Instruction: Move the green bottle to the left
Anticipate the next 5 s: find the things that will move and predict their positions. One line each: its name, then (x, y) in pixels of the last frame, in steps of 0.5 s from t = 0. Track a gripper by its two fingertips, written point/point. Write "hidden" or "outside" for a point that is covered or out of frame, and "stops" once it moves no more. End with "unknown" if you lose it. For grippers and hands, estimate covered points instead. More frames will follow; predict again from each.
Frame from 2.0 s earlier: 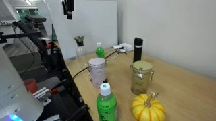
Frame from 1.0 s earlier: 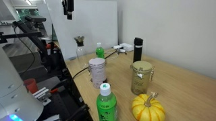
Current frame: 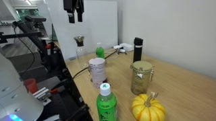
gripper: (74, 23)/(80, 22) (72, 21)/(81, 21) (75, 22)/(85, 22) (81, 32)/(94, 28) (76, 46)/(93, 40) (76, 45)/(93, 40) (78, 54)/(100, 47) (73, 72)/(100, 63) (72, 85)/(99, 76) (72, 85)/(99, 75) (82, 89)/(107, 78)

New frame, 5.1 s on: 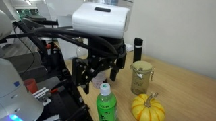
green tea bottle with white cap: (107, 110) (107, 110) (108, 109) (110, 108) (114, 102) (123, 84) (120, 55) (107, 49) (102, 54) (97, 59) (93, 63)
gripper: (87, 92)/(111, 80) (95, 97)/(117, 84) (100, 94)/(115, 85) (104, 93)/(112, 88) (106, 92)/(114, 87) (119, 67)/(126, 62) (115, 39)/(119, 35) (103, 37)/(105, 34) (94, 47)/(95, 44) (92, 53)/(93, 51) (91, 54)/(91, 52)

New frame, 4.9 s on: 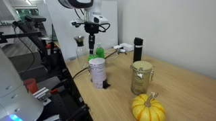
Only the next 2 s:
green tea bottle with white cap: (93, 63) (91, 63) (89, 64) stops
gripper: (92, 54)/(92, 52) (89, 53)/(89, 52) (86, 54)/(85, 52) (85, 55)/(84, 50) (81, 46)/(80, 41)

